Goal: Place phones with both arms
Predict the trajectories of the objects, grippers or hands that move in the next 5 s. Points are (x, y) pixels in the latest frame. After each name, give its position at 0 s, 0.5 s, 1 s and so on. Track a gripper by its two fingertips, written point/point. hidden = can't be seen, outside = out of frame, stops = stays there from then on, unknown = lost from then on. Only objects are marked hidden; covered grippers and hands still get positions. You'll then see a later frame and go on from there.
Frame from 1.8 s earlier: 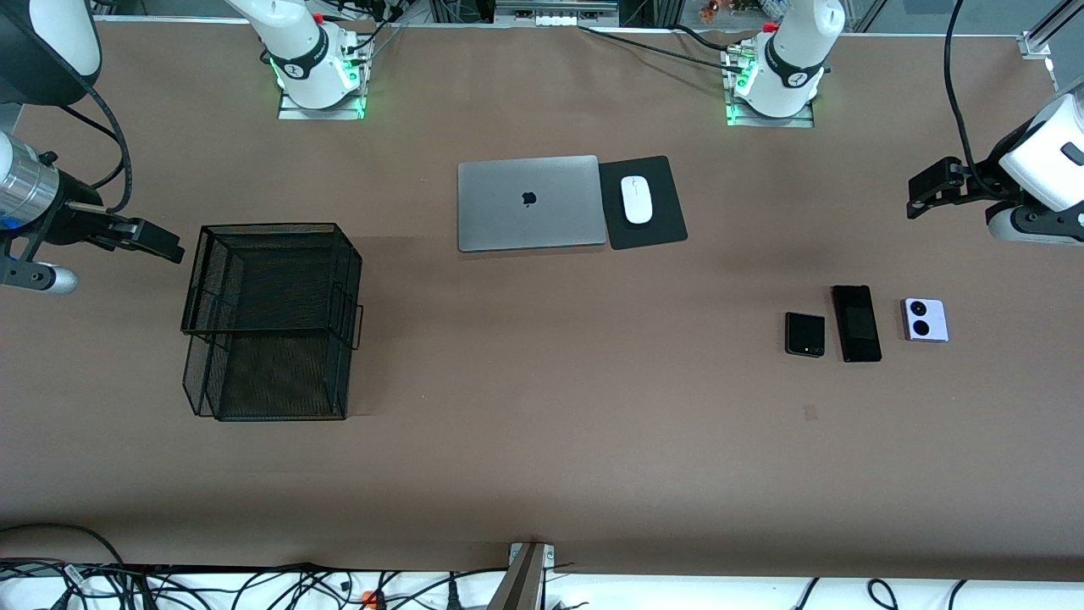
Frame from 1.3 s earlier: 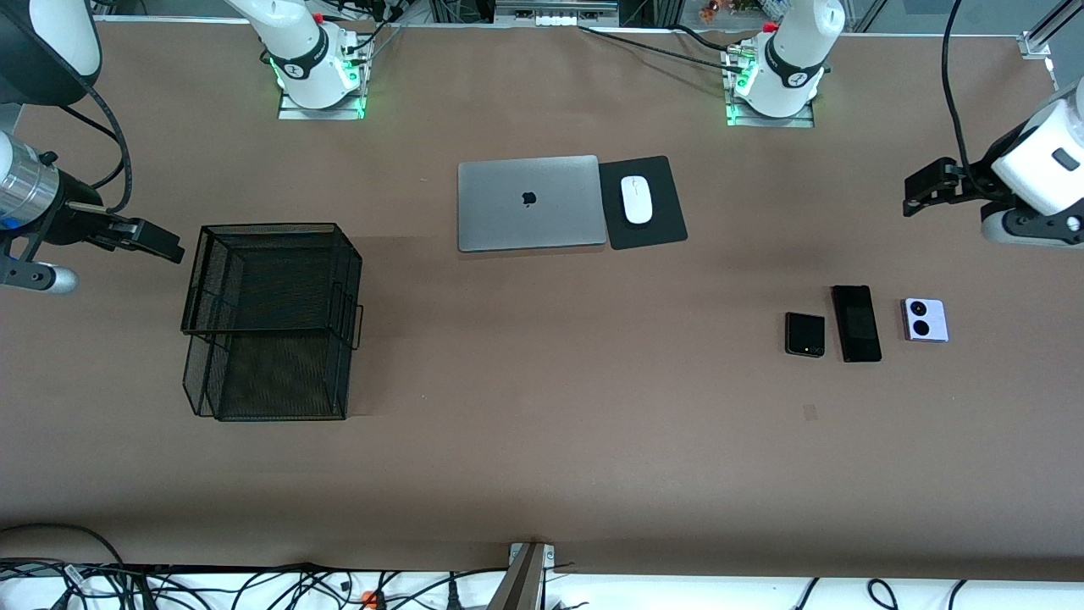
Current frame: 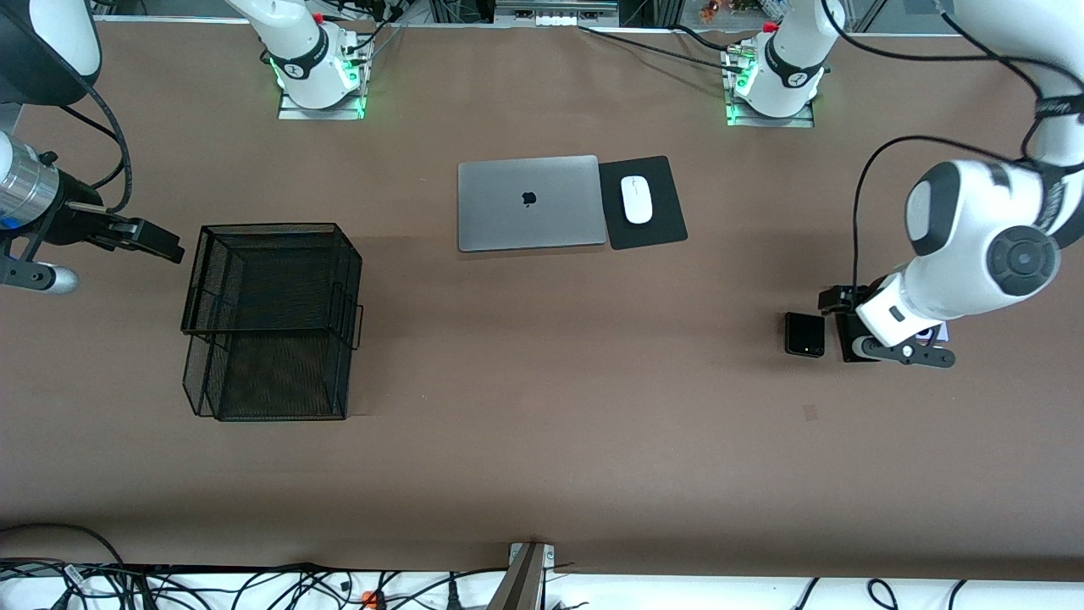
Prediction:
small black folded phone: (805, 334) (805, 334) (805, 334) (805, 334) (805, 334) (802, 337) (765, 339) (718, 339) hidden (522, 324) (520, 329)
robot's left gripper: (824, 310)/(876, 318) (802, 323)/(849, 331) (789, 331)/(833, 336) (782, 334)/(825, 338) (784, 337)/(822, 339) (785, 339)/(820, 339) (767, 349)/(804, 348) (673, 336)/(711, 332) (579, 325)/(616, 320) (521, 326)/(558, 325) (502, 328)/(538, 330)

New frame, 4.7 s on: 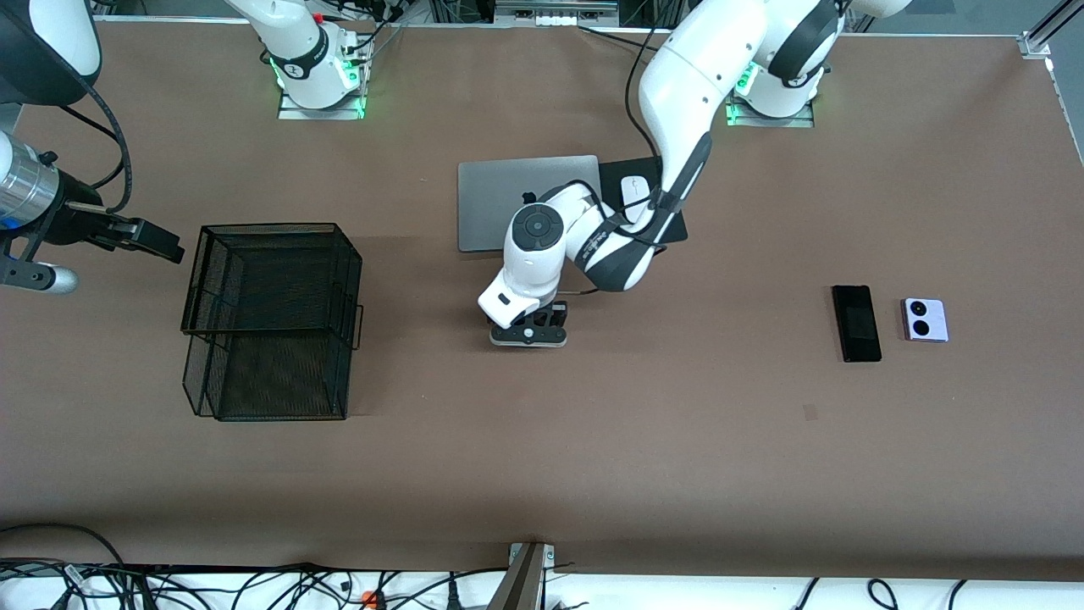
robot's left gripper: (505, 327)/(541, 328) (501, 333)/(537, 335) (501, 339)/(545, 338) (574, 349)/(621, 348) (677, 338)/(727, 343) (774, 322)/(827, 331) (828, 328)/(879, 332) (843, 325)/(890, 325) stops
robot's right gripper: (118, 246)/(178, 257) (118, 246)/(178, 257) (118, 246)/(178, 257) (137, 238)/(197, 248) (286, 253)/(345, 262) (443, 300)/(492, 312) (482, 323)/(527, 331) (494, 327)/(538, 332) (491, 337)/(534, 339) stops

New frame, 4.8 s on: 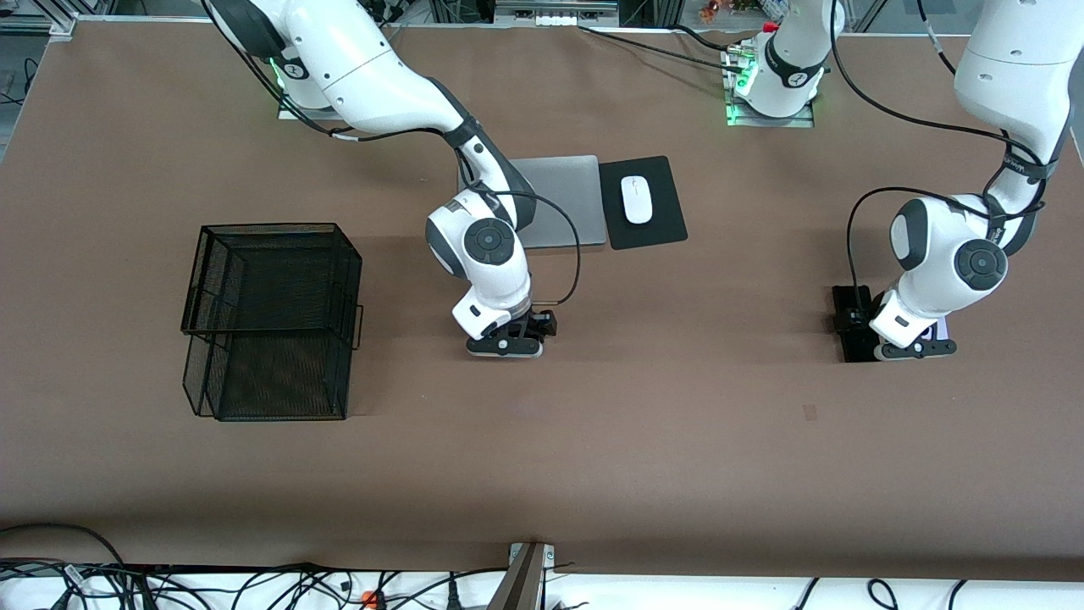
small black folded phone: (520, 334) (520, 334) (520, 334) (495, 339) (456, 341) (362, 324) (231, 302) (225, 278) (228, 279) stops
long black smartphone: (855, 324) (855, 324) (857, 324) (857, 325) (856, 326) (852, 330) (849, 332) (798, 337) (691, 323) (581, 309) (524, 301)
robot's left gripper: (839, 330)/(883, 326) (837, 331)/(879, 327) (838, 334)/(874, 329) (839, 334)/(874, 329) (840, 334)/(875, 328) (840, 338)/(875, 332) (835, 340)/(870, 333) (784, 345)/(820, 339) (666, 337)/(703, 331) (556, 319)/(593, 315) (493, 310)/(529, 309)
robot's right gripper: (496, 337)/(540, 339) (499, 336)/(542, 338) (504, 338)/(540, 339) (502, 344)/(538, 345) (433, 347)/(474, 354) (329, 327)/(376, 332) (205, 305)/(253, 304) (204, 276)/(247, 277) (219, 280)/(259, 282) (212, 282)/(252, 285) (209, 285)/(253, 288)

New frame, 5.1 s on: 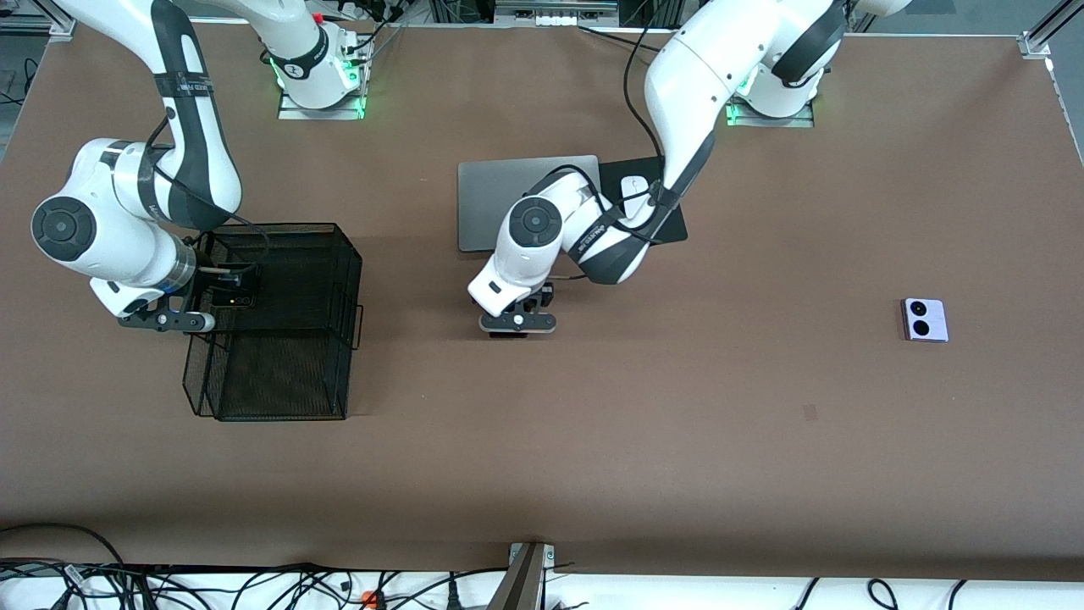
long black smartphone: (513, 300) (512, 310) (515, 322) stops
robot's left gripper: (487, 305)/(524, 306) (494, 313)/(529, 315) (495, 328)/(532, 330) (490, 328)/(534, 329) (543, 329)/(591, 327) (685, 323)/(737, 329) (807, 312)/(859, 330) (886, 309)/(936, 327) (918, 312)/(969, 320) (915, 312)/(964, 316) (913, 319)/(959, 318)
robot's right gripper: (205, 287)/(253, 290) (196, 296)/(246, 299) (190, 297)/(242, 299) (192, 298)/(244, 300) (193, 298)/(245, 299) (198, 299)/(251, 300) (271, 298)/(324, 301) (390, 318)/(439, 326) (456, 329)/(502, 335) (466, 334)/(511, 339) (473, 331)/(519, 333)

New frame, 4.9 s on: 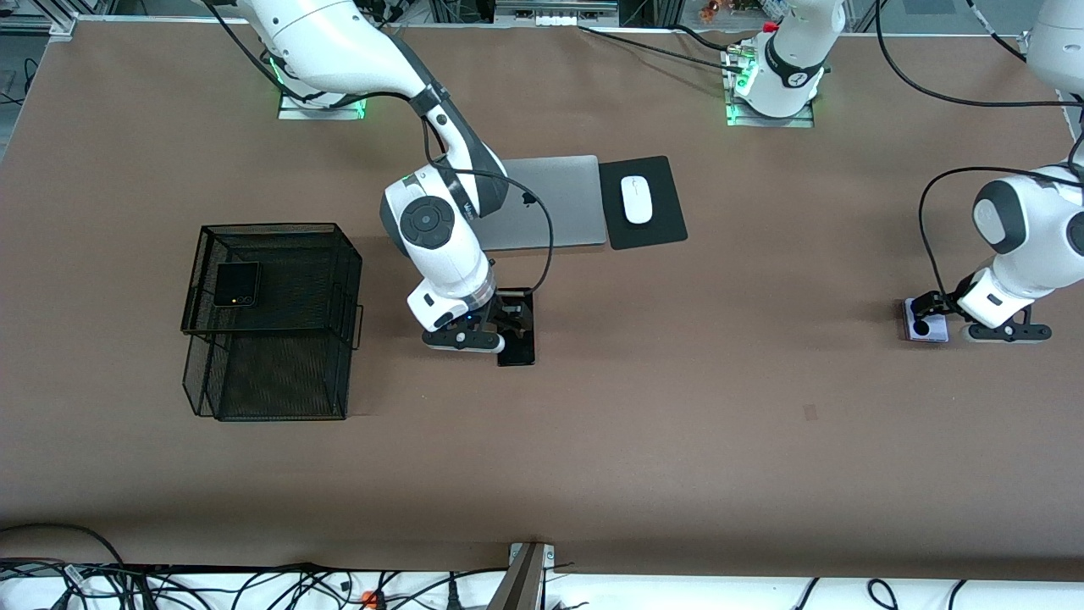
long black smartphone: (515, 325) (515, 325) (515, 325) (515, 325) (515, 325) (515, 325) (515, 326) (514, 328) (507, 335) (482, 342) (409, 339)
robot's left gripper: (917, 317)/(964, 317) (909, 322)/(954, 320) (899, 323)/(943, 322) (899, 320)/(944, 324) (903, 321)/(949, 330) (904, 322)/(950, 333) (905, 316)/(950, 333) (915, 311)/(959, 331) (916, 307)/(959, 328) (914, 308)/(957, 328) (906, 310)/(948, 329)
robot's right gripper: (473, 331)/(518, 334) (479, 328)/(525, 328) (497, 333)/(540, 326) (493, 338)/(537, 328) (491, 337)/(534, 327) (491, 336)/(534, 327) (491, 336)/(534, 327) (495, 337)/(530, 328) (495, 337)/(530, 328) (464, 350)/(503, 345) (392, 344)/(435, 339)

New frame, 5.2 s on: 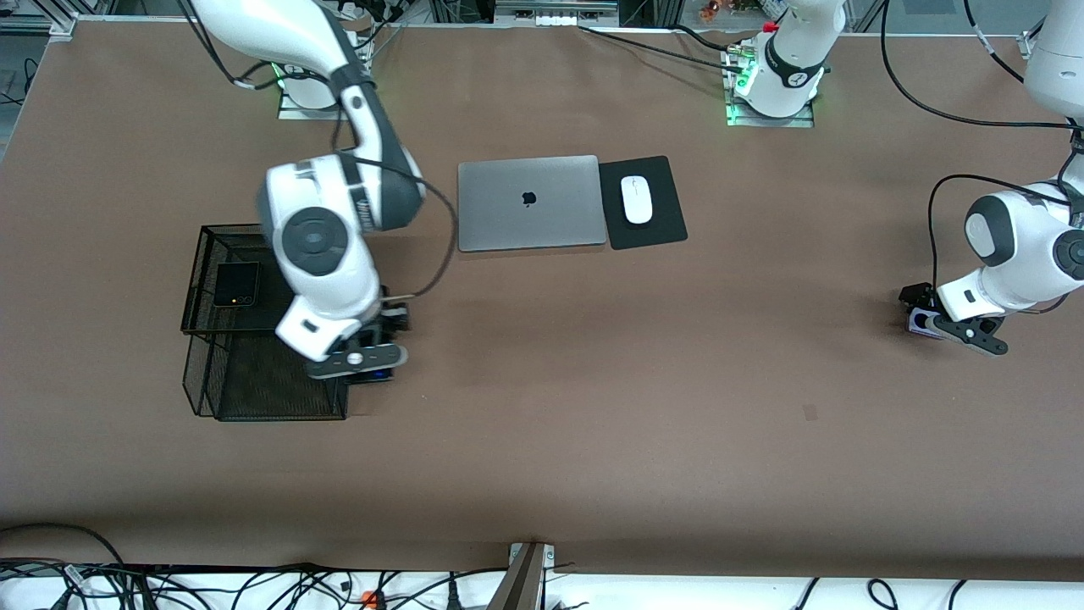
long black smartphone: (371, 336) (297, 275) (286, 246) (287, 250) (290, 260) (291, 267) (289, 273) (288, 278) stops
lilac folded phone: (928, 319) (928, 319) (927, 317) (926, 317) (926, 317) (920, 319) (898, 322) (793, 324) (645, 308) hidden hidden
robot's left gripper: (907, 311)/(949, 330) (908, 312)/(950, 330) (902, 317)/(946, 331) (903, 315)/(947, 329) (901, 315)/(944, 328) (905, 316)/(943, 326) (880, 326)/(918, 334) (770, 332)/(811, 333) (623, 316)/(664, 312) (546, 315)/(585, 311) (510, 342)/(549, 338)
robot's right gripper: (346, 342)/(392, 335) (271, 293)/(316, 286) (264, 252)/(306, 247) (270, 270)/(312, 265) (270, 276)/(312, 271) (269, 280)/(309, 277) (272, 283)/(312, 281) (266, 285)/(311, 283) (248, 290)/(298, 289) (232, 288)/(284, 287) (228, 288)/(281, 287)

